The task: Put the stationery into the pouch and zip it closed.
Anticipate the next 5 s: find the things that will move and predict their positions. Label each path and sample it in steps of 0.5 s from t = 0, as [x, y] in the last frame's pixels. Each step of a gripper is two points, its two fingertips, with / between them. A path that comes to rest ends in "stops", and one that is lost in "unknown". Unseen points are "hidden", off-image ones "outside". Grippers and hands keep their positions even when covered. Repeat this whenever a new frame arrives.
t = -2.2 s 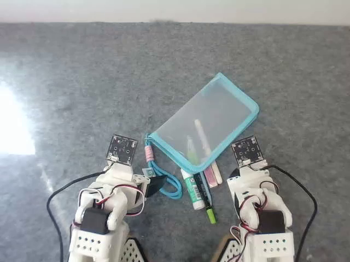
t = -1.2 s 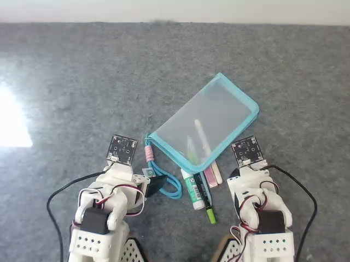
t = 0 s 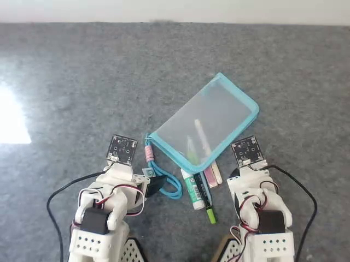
translucent blue zipper pouch: [205, 123] [205, 123] [205, 123] [205, 123] [205, 123] [205, 123] [205, 123] [208, 121] [207, 121] [210, 123] [217, 122]
left gripper: [167, 176]/[130, 169] [167, 176]/[130, 169] [146, 163]/[110, 163] [120, 149]/[85, 155] [82, 139]/[47, 149] [34, 131]/[3, 140] [32, 127]/[2, 138] [32, 128]/[2, 138] [42, 123]/[5, 131] [83, 118]/[35, 118] [139, 136]/[87, 128]
right gripper: [236, 170]/[242, 168] [236, 170]/[242, 168] [236, 171]/[241, 169] [231, 165]/[238, 162] [197, 144]/[208, 139] [152, 147]/[168, 137] [142, 157]/[160, 147] [151, 152]/[158, 148] [157, 147]/[162, 144] [177, 146]/[182, 141] [198, 151]/[203, 146]

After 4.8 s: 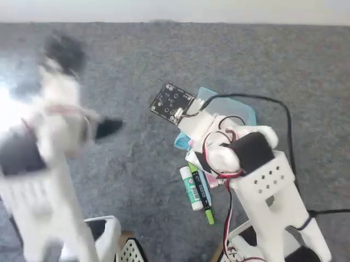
translucent blue zipper pouch: [217, 124] [217, 120] [213, 125] [216, 127] [213, 127] [210, 128] [211, 123] [212, 117] [210, 114] [199, 121] [199, 124]
left gripper: [124, 123]/[71, 112] [161, 156]/[112, 151] [176, 156]/[129, 146] [178, 156]/[131, 146] [173, 158]/[135, 148] [169, 162]/[144, 150] [166, 160]/[146, 150] [162, 150]/[138, 145] [160, 143]/[130, 140] [166, 146]/[125, 140] [163, 145]/[121, 139]
right gripper: [199, 150]/[203, 145] [197, 152]/[202, 147] [185, 162]/[190, 157] [189, 165]/[194, 160] [185, 169]/[189, 164] [183, 172]/[187, 167] [191, 167]/[196, 162] [204, 157]/[209, 152] [212, 150]/[216, 145] [198, 153]/[202, 148] [195, 155]/[199, 150]

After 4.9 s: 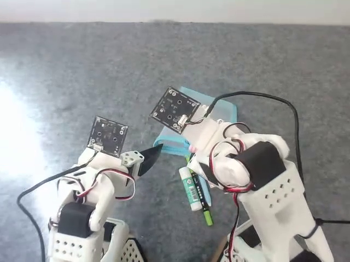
translucent blue zipper pouch: [199, 123] [197, 128] [186, 127] [157, 114] [157, 114] [145, 113] [128, 110] [122, 109] stops
left gripper: [164, 144]/[118, 138] [163, 149]/[131, 142] [144, 147]/[135, 143] [125, 133]/[119, 132] [126, 135]/[119, 134] [113, 133]/[107, 133] [97, 132]/[90, 131] [92, 131]/[85, 130] [94, 131]/[87, 130] stops
right gripper: [197, 153]/[201, 148] [187, 162]/[192, 157] [186, 163]/[190, 158] [203, 148]/[208, 143] [210, 148]/[220, 141] [200, 162]/[213, 153] [195, 167]/[209, 158] [198, 168]/[213, 160] [205, 170]/[218, 163] [209, 172]/[222, 165] [211, 173]/[223, 167]

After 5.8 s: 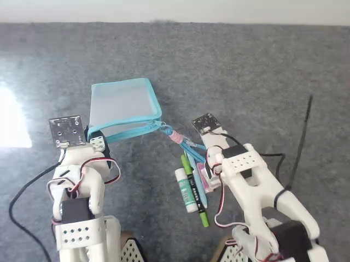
translucent blue zipper pouch: [124, 109] [124, 109] [136, 107] [144, 106] stops
white pastel pen: hidden [235, 139] [208, 140] [178, 142] [171, 149] [172, 148] hidden hidden hidden [136, 97] [134, 97]
left gripper: [95, 131]/[88, 130] [95, 131]/[88, 130] [109, 131]/[102, 130] [119, 132]/[112, 129] stops
right gripper: [214, 175]/[224, 170] [229, 161]/[235, 158] [220, 159]/[225, 155] [196, 164]/[201, 158] [194, 169]/[198, 163] [197, 166]/[201, 160] [177, 147]/[183, 141] [144, 123]/[153, 115] [178, 151]/[190, 143] [196, 172]/[211, 164] [201, 176]/[214, 169]

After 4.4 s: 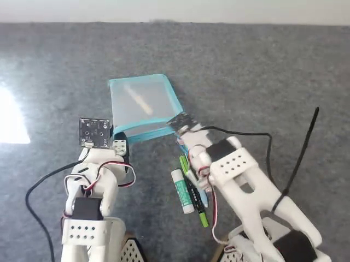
translucent blue zipper pouch: [145, 107] [144, 106] [144, 107] [144, 107] [144, 107] [144, 106] [144, 101] [142, 101] [139, 102] [139, 102] [142, 102]
white pastel pen: [136, 97] [134, 97] [134, 97] [134, 98] hidden hidden hidden hidden [127, 95] [129, 93] [135, 90]
pink eraser: [205, 177] [206, 177] [202, 166] [199, 155] hidden hidden hidden hidden hidden hidden [126, 92]
left gripper: [120, 132]/[113, 130] [120, 132]/[113, 130] [120, 132]/[113, 130] [120, 132]/[113, 130] [120, 133]/[114, 131] [121, 133]/[115, 131] [124, 132]/[118, 131] [128, 133]/[122, 132] [133, 134]/[127, 133] stops
right gripper: [195, 171]/[211, 162] [201, 177]/[214, 171] [200, 170]/[211, 164] [200, 163]/[208, 156] [171, 146]/[179, 141] [149, 131]/[157, 126] [146, 120]/[154, 115] [150, 116]/[158, 111] [156, 113]/[164, 109] [148, 109]/[160, 102] [153, 98]/[168, 90]

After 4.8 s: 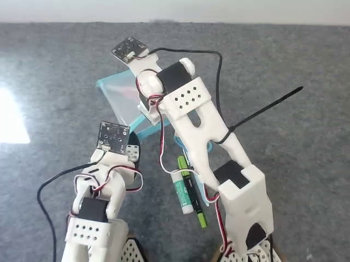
pink eraser: [129, 93] [122, 90] stops
light blue pen: [196, 174] [196, 174] [196, 174] [196, 174] [196, 174] [197, 174] [201, 174] [212, 172] [219, 155] [195, 146] [184, 141]
right gripper: [147, 103]/[161, 94] [162, 91]/[177, 82] [183, 133]/[197, 125] [196, 164]/[210, 156] [193, 173]/[206, 164] [194, 178]/[206, 170] [199, 179]/[207, 175] [210, 174]/[215, 170] [219, 159]/[224, 154] [194, 148]/[199, 143] [182, 143]/[187, 138]

